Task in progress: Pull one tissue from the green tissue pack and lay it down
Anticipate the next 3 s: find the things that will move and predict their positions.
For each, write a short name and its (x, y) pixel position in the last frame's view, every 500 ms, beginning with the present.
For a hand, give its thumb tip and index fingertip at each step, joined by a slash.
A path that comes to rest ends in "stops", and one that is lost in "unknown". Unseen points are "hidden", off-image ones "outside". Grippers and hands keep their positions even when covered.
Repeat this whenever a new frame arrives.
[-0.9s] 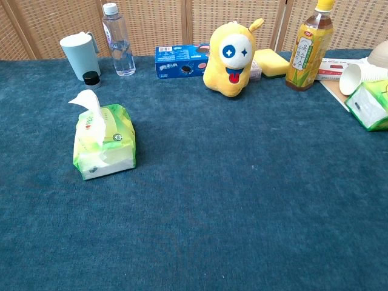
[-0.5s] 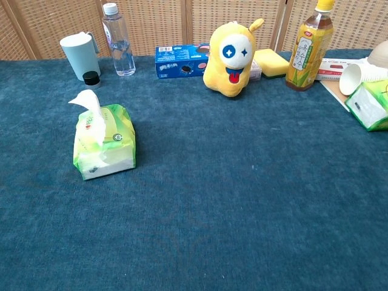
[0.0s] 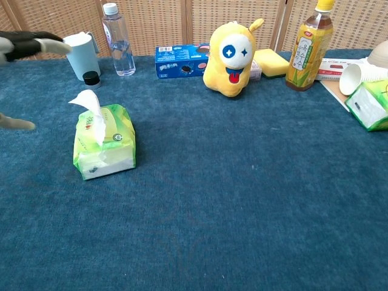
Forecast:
white tissue: (93, 113) (93, 113) (99, 119) (87, 78) (64, 139) (24, 226) (16, 227)
five-fingered robot hand: (33, 126)/(70, 49) (82, 127)/(120, 65) (92, 118)/(97, 108) (74, 62)/(76, 52) (10, 124)/(13, 118) outside outside

